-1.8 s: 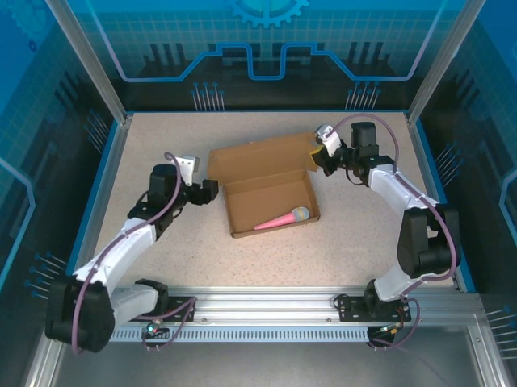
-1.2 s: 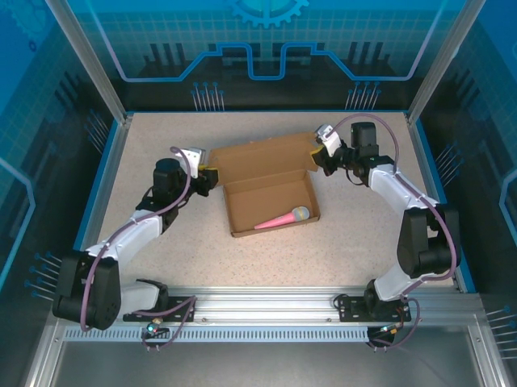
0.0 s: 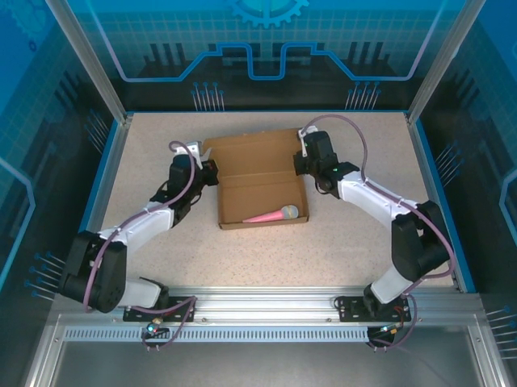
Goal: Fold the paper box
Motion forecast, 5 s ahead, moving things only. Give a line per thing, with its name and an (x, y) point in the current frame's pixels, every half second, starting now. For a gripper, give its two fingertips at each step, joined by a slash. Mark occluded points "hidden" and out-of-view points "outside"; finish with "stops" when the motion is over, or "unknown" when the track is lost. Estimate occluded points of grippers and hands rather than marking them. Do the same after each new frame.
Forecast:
brown cardboard box: (258, 178) (261, 169) (261, 170) (263, 177) (265, 185) (268, 192) stops
pink toy microphone: (273, 214) (278, 206) (277, 204) (279, 205) (277, 203) (267, 195) (263, 193) stops
robot's left gripper: (213, 162)/(213, 162) (216, 157)/(216, 156) (217, 158)/(217, 158) (220, 168)/(220, 168) (221, 178)/(221, 178) (221, 183)/(222, 183) stops
robot's right gripper: (302, 154)/(303, 154) (303, 144)/(304, 144) (301, 144)/(302, 144) (302, 150)/(303, 150) (304, 162)/(306, 162) (307, 171)/(309, 171) (308, 180)/(309, 180) (306, 182)/(315, 180) (312, 173)/(326, 169) (310, 170)/(312, 169) (307, 171)/(308, 171)

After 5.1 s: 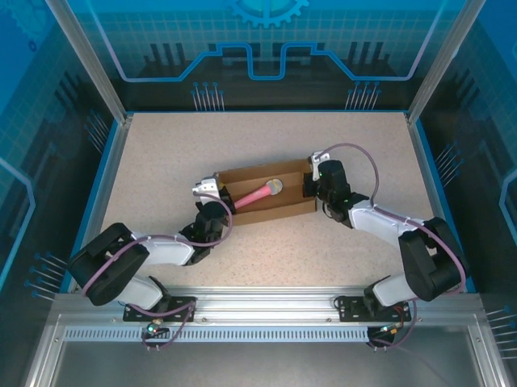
brown cardboard box: (267, 192) (267, 198) (267, 199) (267, 200) (267, 202) (266, 203) stops
robot's left gripper: (220, 185)/(221, 185) (219, 188)/(221, 188) (215, 191)/(230, 191) (201, 202)/(219, 204) (222, 169)/(240, 173) (255, 174)/(270, 177) (259, 179)/(273, 182) (258, 185)/(271, 187) (259, 189)/(272, 192) (262, 200)/(274, 203) (263, 207)/(276, 209)
robot's right gripper: (307, 174)/(308, 174) (308, 180)/(309, 179) (308, 180)/(309, 180) (308, 180)/(309, 180) (309, 181)/(309, 181) (309, 181)/(310, 181) (309, 185)/(315, 183) (310, 195)/(323, 192) (319, 202)/(335, 197) (307, 189)/(322, 185) (305, 201)/(319, 199)

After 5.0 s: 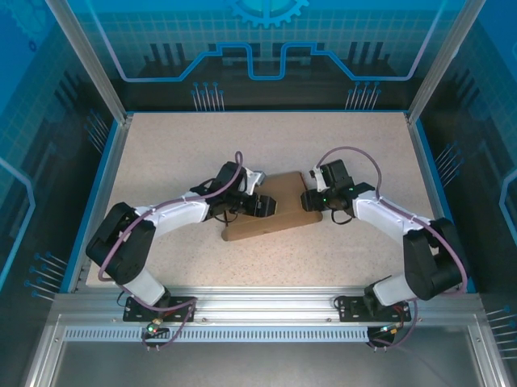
robot's left gripper: (263, 206)/(276, 209) (264, 208)/(276, 210) (256, 195)/(272, 198) (235, 188)/(253, 190) (226, 179)/(245, 179) (235, 181)/(252, 182) (232, 195)/(248, 195) (231, 197)/(249, 199) (241, 192)/(256, 193) (242, 195)/(255, 196) (242, 200)/(255, 200)
robot's right gripper: (305, 201)/(319, 198) (305, 201)/(318, 199) (304, 193)/(318, 189) (302, 196)/(318, 190) (288, 216)/(303, 208) (282, 245)/(294, 237) (287, 219)/(299, 215) (295, 205)/(308, 204) (290, 207)/(302, 209) (288, 209)/(297, 212) (287, 205)/(294, 207)

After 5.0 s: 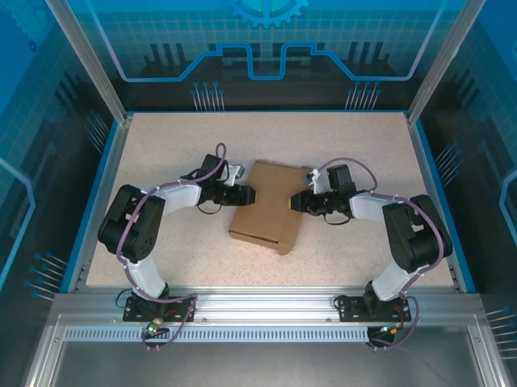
brown cardboard box: (271, 206) (279, 203) (286, 203) (288, 199) (289, 198) (286, 198) stops
robot's left gripper: (242, 200)/(255, 200) (250, 204)/(263, 203) (257, 204)/(270, 204) (261, 203)/(274, 203) (264, 204)/(277, 204) (263, 202)/(277, 202) (257, 192)/(273, 193) (233, 193)/(253, 197) (255, 212)/(277, 223) (264, 214)/(285, 226) (269, 213)/(284, 223)
robot's right gripper: (288, 205)/(294, 207) (293, 198)/(299, 199) (296, 196)/(303, 197) (292, 191)/(299, 191) (288, 188)/(295, 188) (282, 185)/(290, 184) (279, 183)/(286, 182) stops

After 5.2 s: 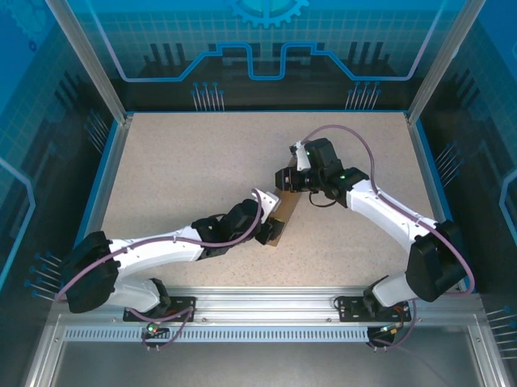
brown cardboard box: (285, 195) (280, 187) (274, 182) (272, 183) (275, 189) stops
robot's left gripper: (268, 213)/(281, 222) (258, 206)/(268, 215) (238, 194)/(246, 203) stops
robot's right gripper: (276, 180)/(285, 179) (284, 177)/(297, 175) (304, 159)/(319, 151) (313, 148)/(323, 136) (315, 157)/(320, 149) (314, 154)/(315, 152) (313, 154)/(313, 154) (314, 157)/(314, 156) (314, 158)/(314, 158) stops

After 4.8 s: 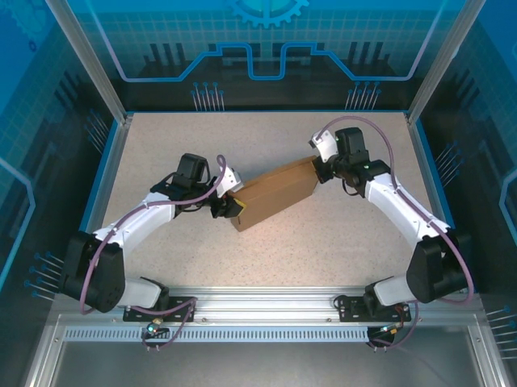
robot's left gripper: (241, 195)/(245, 206) (240, 193)/(245, 205) (237, 181)/(246, 198) (220, 177)/(235, 188) (217, 194)/(227, 198) (223, 193)/(227, 195) (223, 190)/(227, 191) (224, 191)/(226, 192) (225, 192)/(225, 192) stops

